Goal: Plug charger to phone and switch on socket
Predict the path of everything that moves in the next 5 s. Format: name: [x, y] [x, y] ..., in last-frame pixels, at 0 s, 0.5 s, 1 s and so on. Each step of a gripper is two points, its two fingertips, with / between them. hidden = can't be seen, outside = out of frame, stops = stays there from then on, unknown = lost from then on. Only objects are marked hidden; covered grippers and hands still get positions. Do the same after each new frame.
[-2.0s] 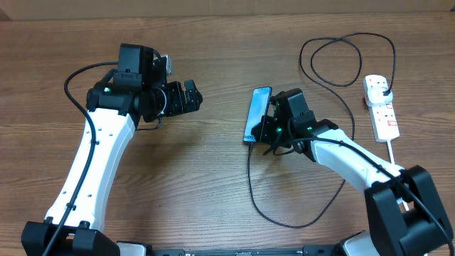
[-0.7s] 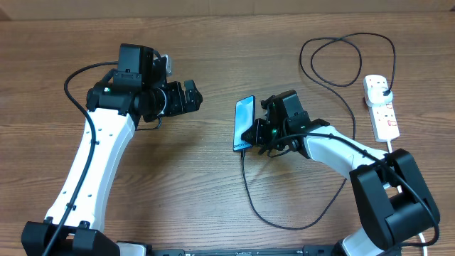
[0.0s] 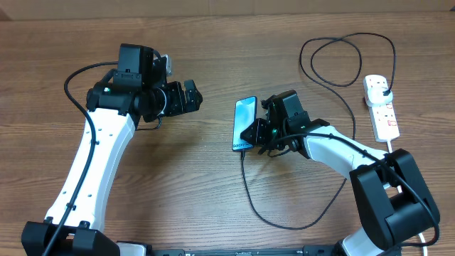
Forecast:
robot's right gripper: [243, 136]/[249, 138] [242, 135]/[254, 138] [245, 135]/[259, 140] [271, 122]/[298, 133] [333, 109]/[364, 127] [366, 99]/[392, 122] [392, 97]/[413, 124] [397, 103]/[416, 130] [394, 106]/[412, 133] stops

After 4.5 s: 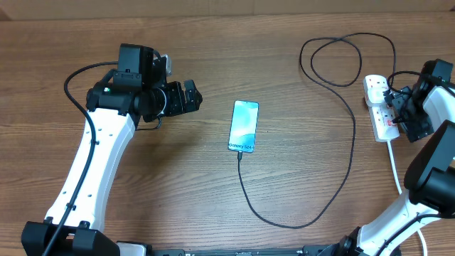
robot's right gripper: [392, 107]/[409, 135] [391, 108]/[409, 135] [390, 108]/[409, 135] [386, 108]/[406, 135] [383, 114]/[404, 140] [391, 103]/[416, 129] [391, 99]/[416, 125] stops

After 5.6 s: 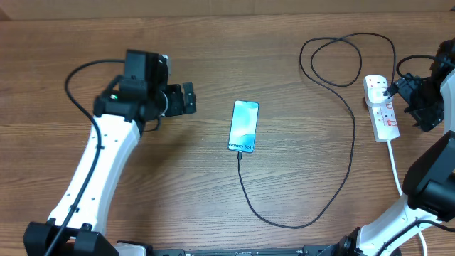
robot's left gripper: [161, 103]/[195, 98] [172, 128]/[203, 126] [175, 134]/[205, 134] [174, 143]/[204, 144] [168, 157]/[197, 159] [161, 164]/[191, 164] [161, 166]/[190, 165] [155, 173]/[185, 171] [145, 153]/[179, 156] [132, 149]/[169, 152] [130, 149]/[167, 152]

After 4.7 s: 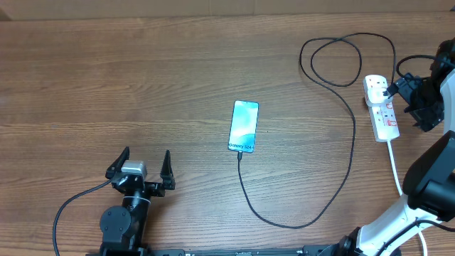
robot's right gripper: [392, 98]/[417, 124] [392, 98]/[417, 124] [392, 98]/[417, 124] [392, 98]/[417, 124] [392, 98]/[417, 124] [392, 98]/[417, 123] [405, 80]/[432, 109] [407, 73]/[435, 103] [376, 67]/[408, 92] [356, 95]/[387, 117] [351, 113]/[382, 135]

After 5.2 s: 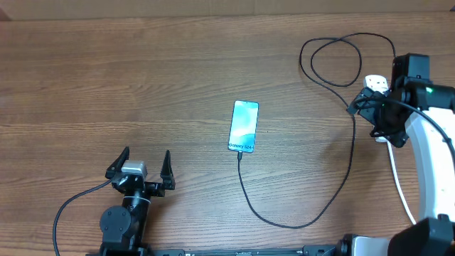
robot's right gripper: [354, 110]/[385, 133] [359, 106]/[391, 129] [347, 110]/[376, 132] [332, 127]/[358, 146] [328, 140]/[353, 157] [322, 138]/[349, 149] [315, 150]/[343, 155] [314, 156]/[342, 161] [315, 158]/[343, 162] [316, 157]/[345, 161] [322, 148]/[353, 150]

